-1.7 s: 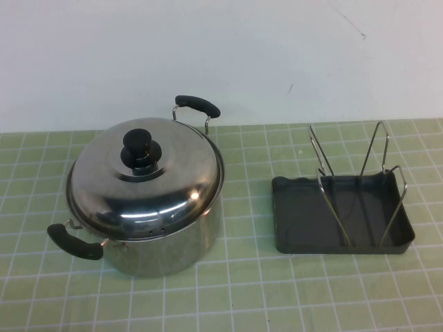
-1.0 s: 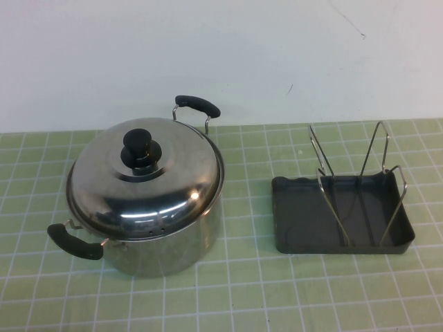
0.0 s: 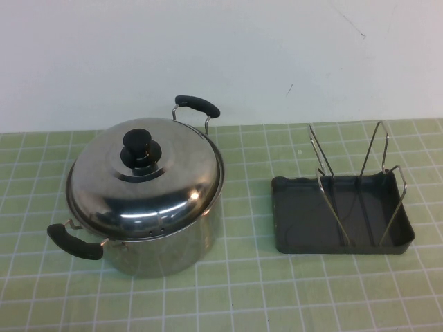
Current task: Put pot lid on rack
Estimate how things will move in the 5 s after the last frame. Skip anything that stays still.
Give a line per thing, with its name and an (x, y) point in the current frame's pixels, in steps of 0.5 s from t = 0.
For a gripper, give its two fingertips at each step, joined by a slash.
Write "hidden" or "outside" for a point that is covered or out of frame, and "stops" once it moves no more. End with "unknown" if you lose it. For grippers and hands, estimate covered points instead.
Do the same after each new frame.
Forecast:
steel pot lid with black knob: (144, 178) (144, 178) (144, 178) (144, 178) (144, 178) (144, 178) (145, 167) (150, 115) (167, 69) (271, 89) (370, 127)
robot's left gripper: outside outside outside outside outside (30, 101)/(83, 107) (126, 136)/(167, 150) (135, 136)/(157, 142) outside outside (306, 25)/(347, 56)

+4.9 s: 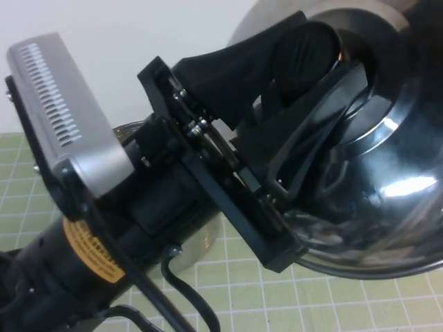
steel pot lid with black knob: (363, 128) (396, 124) (429, 121) (426, 99) (395, 94) (359, 136) (354, 149) (356, 154) stops
robot's left gripper: (299, 18)/(340, 50) (340, 60)/(378, 97) (336, 73)/(406, 143) (173, 95)/(188, 105) (134, 194)/(135, 195) (139, 225)/(139, 226) (139, 225)/(139, 226) (134, 231)/(134, 231) (21, 230)/(22, 230) outside outside
robot's right gripper: outside outside outside outside (400, 58)/(401, 58) (343, 109)/(344, 109) (333, 124)/(335, 125) (348, 117)/(365, 118) (381, 51)/(383, 49) outside outside

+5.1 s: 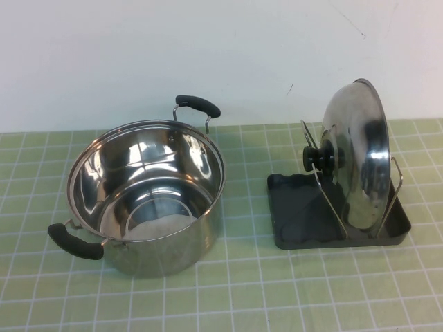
robot's left gripper: outside (20, 311)/(20, 311) (27, 319)/(27, 319) outside outside stops

